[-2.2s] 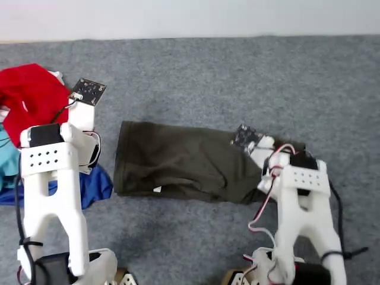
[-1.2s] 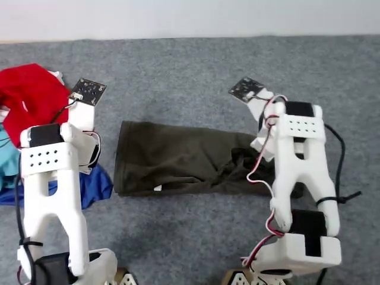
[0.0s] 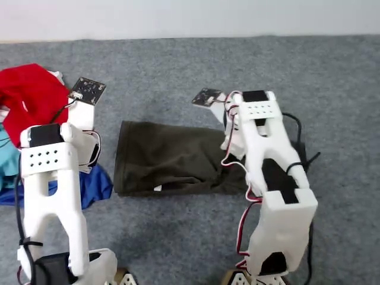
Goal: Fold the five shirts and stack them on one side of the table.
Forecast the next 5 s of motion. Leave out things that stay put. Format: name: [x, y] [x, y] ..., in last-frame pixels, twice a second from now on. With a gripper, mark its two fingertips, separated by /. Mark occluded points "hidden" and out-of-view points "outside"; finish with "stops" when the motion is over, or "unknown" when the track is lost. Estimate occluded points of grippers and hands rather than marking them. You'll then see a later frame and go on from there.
left gripper: [88, 170]/[80, 169] [89, 169]/[82, 168] [91, 169]/[83, 167] [92, 169]/[84, 167] [91, 158]/[82, 157] [90, 154]/[81, 154] [106, 154]/[90, 154] [126, 159]/[107, 159] [129, 156]/[114, 157] [130, 157]/[125, 157] [147, 154]/[142, 153]
right gripper: [231, 161]/[235, 156] [224, 158]/[227, 153] [216, 155]/[220, 149] [213, 152]/[218, 142] [258, 134]/[268, 126] [311, 159]/[322, 153] [334, 205]/[345, 202] [325, 225]/[337, 224] stops

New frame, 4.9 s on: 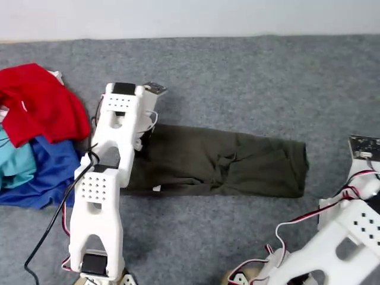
dark olive shirt: [210, 162] [217, 161] [231, 159] [244, 158] [251, 159] [253, 162] [254, 165] stops
left gripper: [144, 156]/[139, 156] [159, 144]/[153, 143] [197, 144]/[193, 141] [229, 145]/[225, 142] [250, 151]/[247, 147] [269, 160]/[265, 155] [284, 165]/[279, 158] [249, 134]/[240, 126] [202, 111]/[190, 105] [160, 125]/[148, 120] [144, 150]/[132, 144]
right gripper: [325, 226]/[337, 226] [325, 226]/[337, 226] [322, 232]/[333, 233] [318, 238]/[329, 240] [316, 239]/[327, 242] [316, 240]/[328, 242] [317, 240]/[328, 242] [316, 239]/[327, 242] [313, 227]/[325, 226] [284, 196]/[296, 192] [264, 162]/[278, 156]

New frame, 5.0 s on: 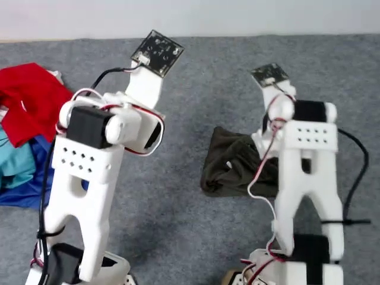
right gripper: [264, 162]/[278, 156] [246, 164]/[261, 155] [248, 165]/[256, 160] [265, 168]/[271, 164] [290, 178]/[295, 176] [292, 198]/[297, 194] [289, 199]/[297, 193] [289, 181]/[301, 174] [266, 163]/[279, 155] [253, 152]/[265, 145] [253, 155]/[262, 149]

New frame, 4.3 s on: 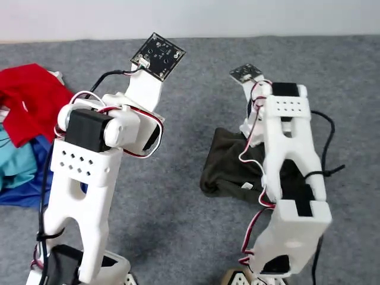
right gripper: [253, 151]/[266, 144] [253, 154]/[263, 148] [253, 157]/[260, 152] [256, 162]/[261, 159] [268, 181]/[274, 177] [281, 199]/[287, 195] [286, 179]/[297, 172] [272, 165]/[286, 160] [280, 158]/[294, 158] [282, 161]/[294, 162] [280, 165]/[289, 166]

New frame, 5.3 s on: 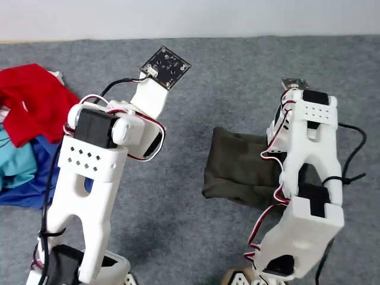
dark olive shirt: [255, 169] [255, 169] [255, 169] [255, 169] [255, 166] [256, 163] stops
left gripper: [144, 156]/[134, 149] [144, 156]/[134, 149] [144, 156]/[134, 149] [144, 156]/[134, 149] [144, 156]/[134, 149] [144, 156]/[134, 149] [142, 155]/[131, 149] [128, 152]/[116, 147] [114, 149]/[102, 145] [93, 147]/[81, 145] [69, 147]/[58, 147]
right gripper: [279, 167]/[287, 169] [279, 164]/[286, 165] [279, 161]/[285, 162] [278, 158]/[284, 159] [282, 143]/[288, 143] [286, 137]/[292, 137] [293, 138]/[300, 138] [280, 146]/[289, 147] [267, 155]/[279, 156] [266, 174]/[278, 176] [268, 196]/[279, 198]

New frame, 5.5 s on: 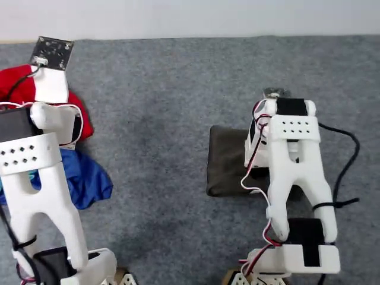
right gripper: [256, 178]/[270, 180] [258, 186]/[271, 188] [260, 185]/[272, 187] [247, 184]/[259, 185] [239, 180]/[251, 180] [237, 175]/[248, 173] [226, 190]/[235, 188] [225, 210]/[233, 207] [217, 199]/[226, 196] [210, 191]/[219, 187] [203, 182]/[212, 179]

